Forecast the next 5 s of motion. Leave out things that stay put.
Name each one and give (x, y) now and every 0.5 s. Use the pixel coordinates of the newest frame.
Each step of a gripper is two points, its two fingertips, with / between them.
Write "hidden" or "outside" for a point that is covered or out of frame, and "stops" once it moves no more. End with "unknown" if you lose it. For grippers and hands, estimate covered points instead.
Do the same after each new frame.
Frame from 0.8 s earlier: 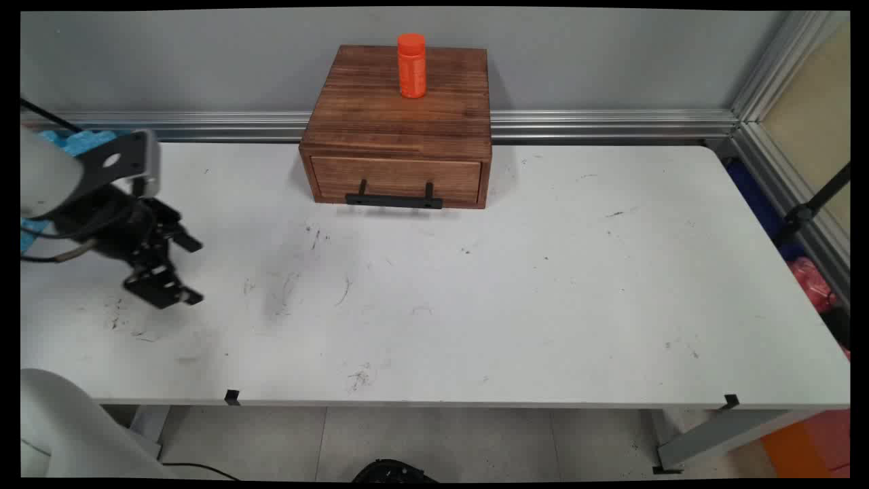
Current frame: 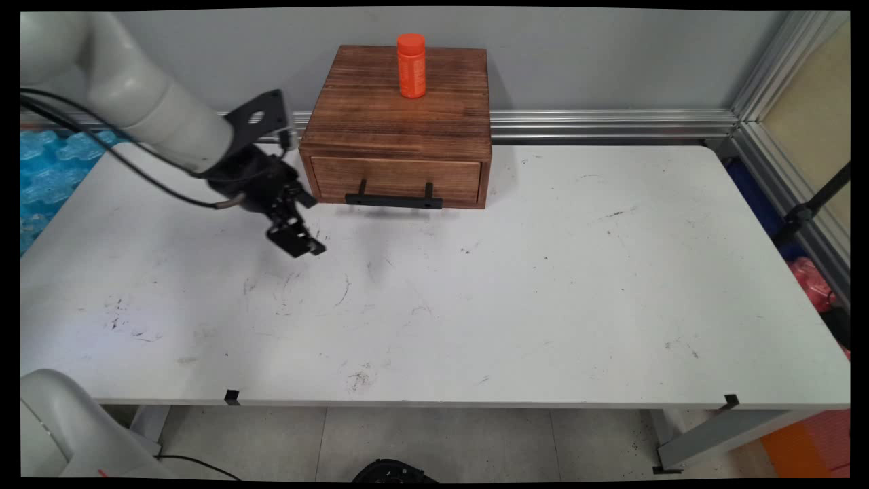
wooden drawer with black handle: (395, 181) (395, 181) (395, 181) (395, 181) (395, 181) (395, 181) (395, 183) (394, 186) (394, 189) (393, 197) (392, 204)
black robot gripper: (314, 202)/(322, 250) (343, 194)/(349, 241) (372, 187)/(376, 233) (388, 182)/(389, 228) (391, 183)/(391, 230) (387, 191)/(386, 236) (388, 197)/(387, 243) (389, 203)/(388, 249) (387, 211)/(387, 257) (377, 226)/(378, 274) (371, 243)/(373, 293)

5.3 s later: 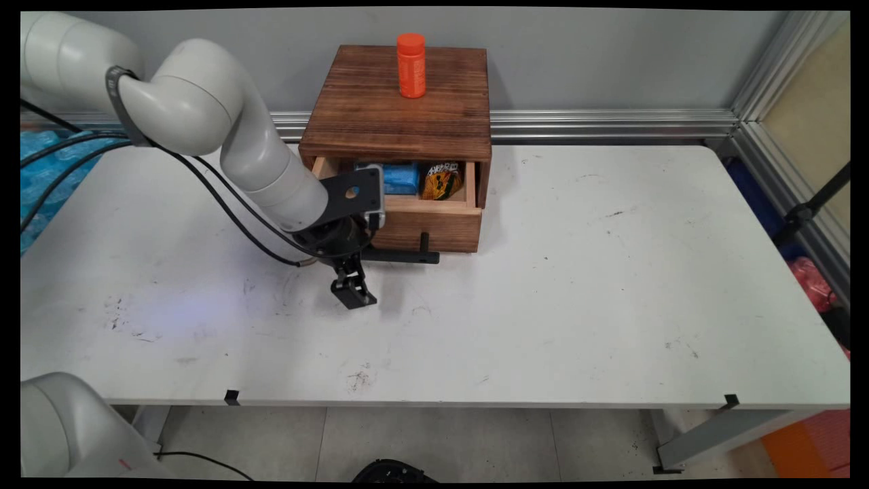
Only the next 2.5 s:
wooden drawer with black handle: (392, 208) (391, 213) (390, 219) (389, 227) (387, 236) (386, 240)
blue snack packet: (386, 177) (384, 184) (383, 195) (380, 207) (377, 221) (376, 228)
orange and black snack bag: (441, 179) (441, 187) (440, 198) (439, 212) (437, 226) (436, 234)
black robot gripper: (372, 250)/(373, 300) (381, 259)/(382, 310) (384, 273)/(387, 326) (384, 290)/(386, 347) (381, 310)/(382, 369) (379, 321)/(379, 380)

